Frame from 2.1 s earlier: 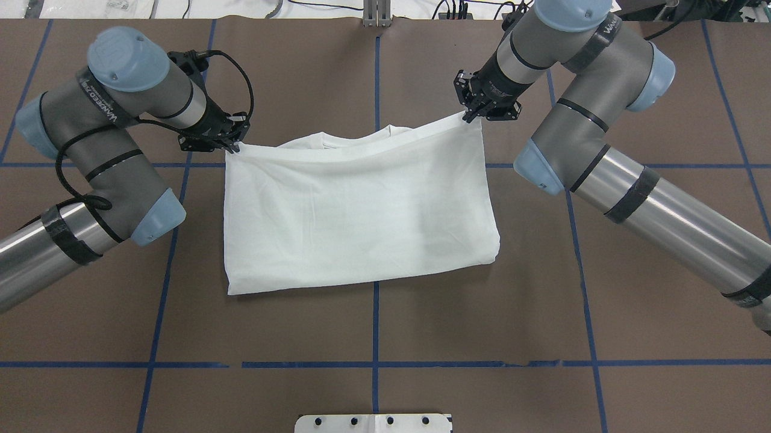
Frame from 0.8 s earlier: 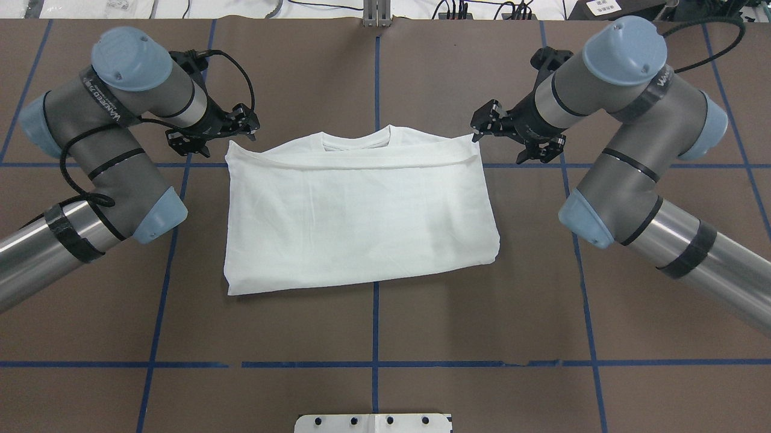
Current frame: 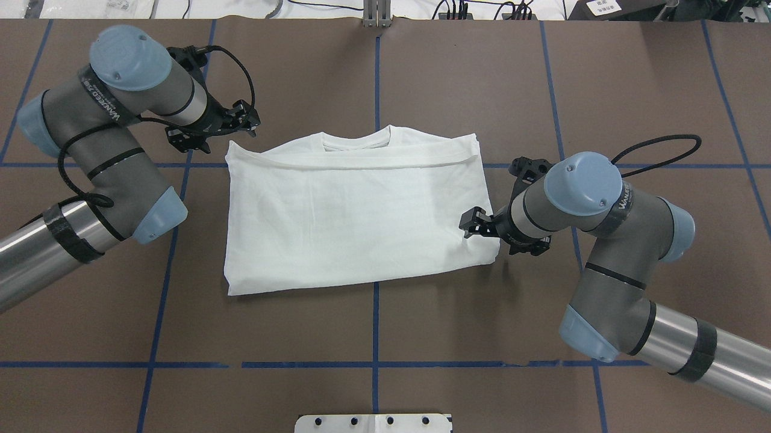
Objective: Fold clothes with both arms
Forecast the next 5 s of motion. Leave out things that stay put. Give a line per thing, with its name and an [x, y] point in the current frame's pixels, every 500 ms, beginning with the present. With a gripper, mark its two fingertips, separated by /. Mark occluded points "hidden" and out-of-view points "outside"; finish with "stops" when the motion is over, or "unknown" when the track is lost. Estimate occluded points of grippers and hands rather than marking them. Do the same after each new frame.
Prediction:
white t-shirt: [359, 209] [359, 209] [359, 209] [368, 212] [416, 234] [465, 273] [485, 310] [493, 324] stops
robot's left gripper: [210, 149]/[252, 134] [210, 148]/[252, 134] [210, 147]/[251, 132] [212, 145]/[254, 130] [215, 143]/[257, 127] [215, 141]/[256, 125] [214, 141]/[256, 126] [224, 143]/[265, 128] [276, 206]/[318, 191] [312, 286]/[355, 264] [316, 317]/[358, 296]
robot's right gripper: [468, 234]/[509, 249] [468, 250]/[506, 263] [484, 260]/[488, 262] [499, 242]/[500, 243] [551, 273]/[552, 273] [584, 389]/[586, 389] outside outside [510, 290]/[557, 308] [531, 220]/[576, 240] [528, 211]/[572, 232]

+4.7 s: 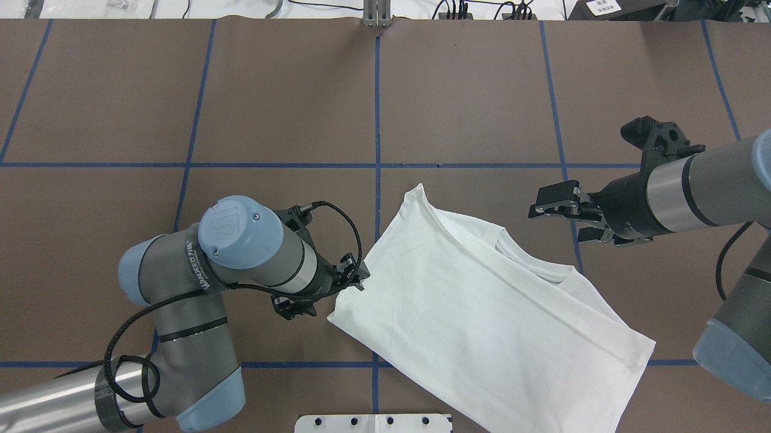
white t-shirt: [493, 324] [493, 324] [493, 324] [493, 324] [493, 324] [493, 323] [478, 311] [441, 279] [407, 239] [383, 201] [377, 186]
robot's left gripper: [316, 308]/[359, 285] [317, 323]/[359, 302] [322, 332]/[363, 312] [327, 331]/[363, 314] [328, 326]/[361, 311] [338, 320]/[352, 313] [338, 284]/[339, 284] [309, 212]/[310, 211] [300, 149]/[301, 149] [302, 92]/[303, 92] [310, 71]/[314, 70]

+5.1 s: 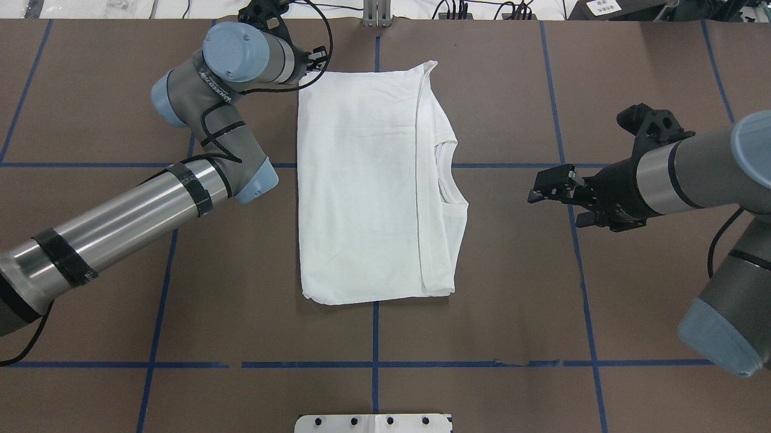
robot's left gripper: [306, 71]/[316, 67] [280, 68]/[317, 55] [241, 103]/[278, 91] [201, 134]/[242, 126] [180, 148]/[223, 142] [179, 149]/[222, 144] [179, 149]/[222, 144] [180, 150]/[223, 145] [181, 150]/[224, 145] stops
robot's right gripper: [530, 197]/[574, 219] [520, 178]/[563, 200] [487, 174]/[536, 185] [433, 198]/[481, 198] [416, 238]/[461, 228] [408, 268]/[452, 255] [413, 277]/[455, 261] [422, 280]/[463, 263] [435, 275]/[476, 257] [487, 262]/[530, 242] [497, 230]/[541, 211]

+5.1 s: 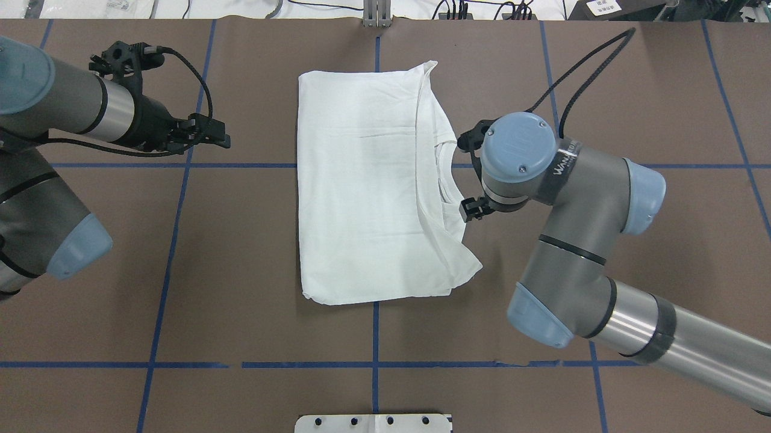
robot's left gripper: [185, 148]/[228, 143] [183, 150]/[225, 145] [184, 150]/[227, 144] [185, 149]/[228, 144] [186, 150]/[228, 144] [190, 148]/[232, 143] [194, 145]/[237, 140] [197, 147]/[239, 141] [239, 210]/[280, 197] [285, 288]/[325, 268] [288, 300]/[328, 279]
robot's right gripper: [481, 217]/[526, 198] [421, 192]/[463, 175] [407, 208]/[447, 190] [417, 218]/[456, 200] [427, 215]/[466, 197] [466, 209]/[506, 193] [492, 197]/[534, 183] [464, 182]/[508, 169] [465, 197]/[511, 187] [470, 204]/[518, 197] [467, 203]/[516, 197]

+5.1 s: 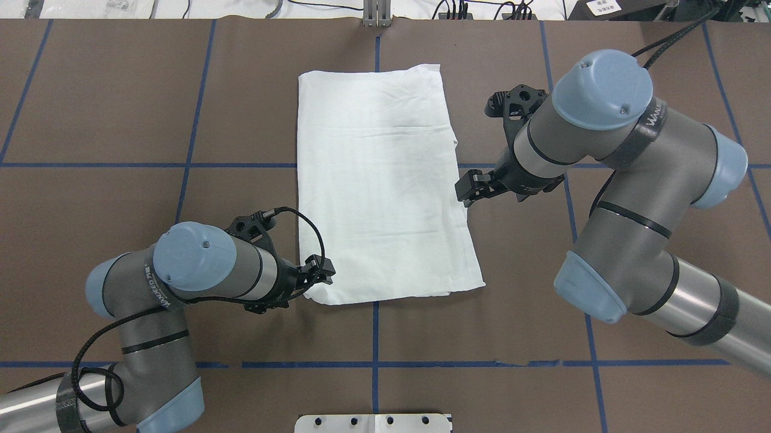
robot's left gripper: [288, 301]/[328, 280] [293, 300]/[328, 281] [307, 295]/[331, 283] [308, 288]/[331, 276] [304, 284]/[326, 272] [304, 285]/[325, 274] [308, 285]/[323, 277] [315, 283]/[320, 280] stops
robot's right gripper: [467, 202]/[515, 197] [468, 203]/[516, 198] [470, 203]/[518, 198] [470, 202]/[519, 197] [470, 202]/[518, 197] [470, 202]/[519, 197] [471, 203]/[519, 198] [471, 202]/[519, 197] [450, 210]/[500, 219] [429, 231]/[475, 251] [418, 245]/[457, 272]

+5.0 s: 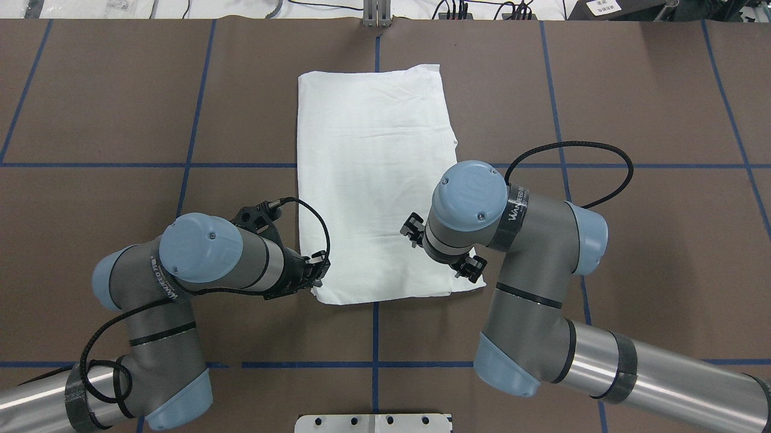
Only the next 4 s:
white t-shirt: [381, 189] [381, 189] [381, 189] [381, 189] [382, 191] [383, 192] [382, 211] [379, 237] [377, 262]
robot's left gripper: [317, 282]/[318, 281] [318, 282]/[319, 281] [320, 281]/[321, 281] [322, 281]/[322, 280] [322, 281]/[323, 280] [322, 281]/[322, 280] [323, 281]/[323, 280] [322, 287]/[322, 286] [311, 358]/[312, 357]
robot's right gripper: [418, 245]/[457, 271] [425, 265]/[464, 291] [436, 278]/[474, 303] [435, 281]/[472, 305] [439, 285]/[463, 301] [445, 291]/[452, 296] [445, 287]/[447, 288] [442, 286]/[445, 288] [442, 343]/[445, 345]

